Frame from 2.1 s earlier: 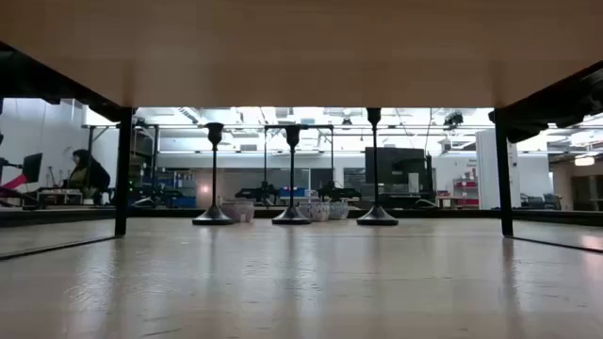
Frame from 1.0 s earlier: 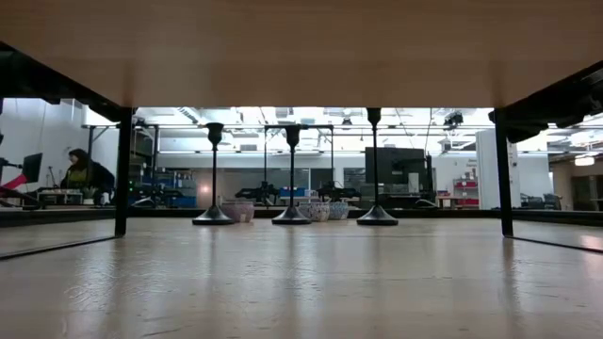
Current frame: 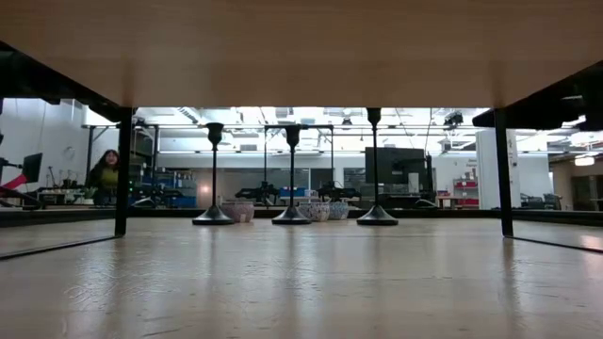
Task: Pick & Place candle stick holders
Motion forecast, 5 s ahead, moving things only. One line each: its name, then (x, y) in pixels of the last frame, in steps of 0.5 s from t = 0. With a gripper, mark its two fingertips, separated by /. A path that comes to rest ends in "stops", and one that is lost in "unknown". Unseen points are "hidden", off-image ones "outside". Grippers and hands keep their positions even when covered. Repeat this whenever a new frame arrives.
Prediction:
tall black candlestick holder: (376, 169) (376, 169) (376, 169) (376, 169) (376, 169) (376, 169) (376, 169) (376, 168) (378, 160) (379, 152) hidden
right gripper: (473, 120)/(477, 124) (471, 120)/(474, 124) outside outside outside (445, 108)/(461, 116) (375, 139)/(387, 145) (358, 151)/(370, 155) (359, 137)/(368, 141) (360, 124)/(366, 127) outside

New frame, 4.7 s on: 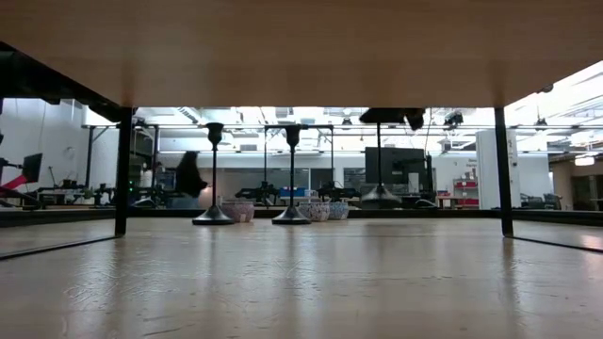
left gripper: (131, 115)/(136, 110) (131, 115)/(136, 110) (131, 115)/(136, 110) (131, 115)/(136, 110) (131, 115)/(136, 110) (131, 115)/(136, 110) (131, 115)/(136, 110) (137, 126)/(142, 122) (143, 137)/(148, 134) (144, 146)/(150, 143) (121, 129)/(127, 126)

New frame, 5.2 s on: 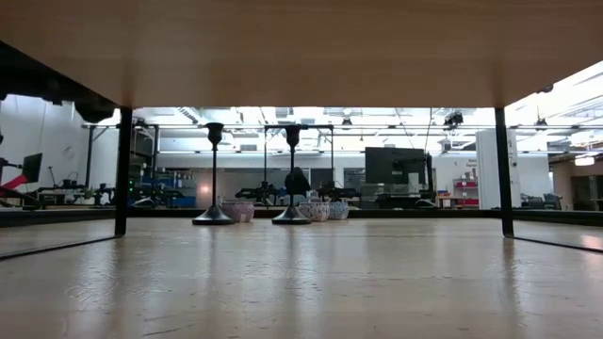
short black candlestick holder: (214, 175) (214, 175) (214, 175) (214, 175) (222, 158) (246, 95) hidden hidden hidden hidden hidden
left gripper: (106, 116)/(113, 112) (170, 137)/(181, 135) (204, 161)/(219, 156) (221, 166)/(227, 162) (224, 163)/(228, 160) outside outside outside outside outside outside

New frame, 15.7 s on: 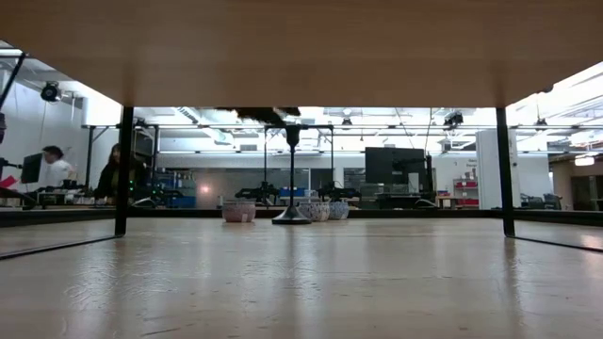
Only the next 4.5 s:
left gripper: (283, 125)/(299, 115) (284, 159)/(300, 156) (286, 162)/(300, 161) (296, 157)/(301, 156) outside outside outside outside outside outside

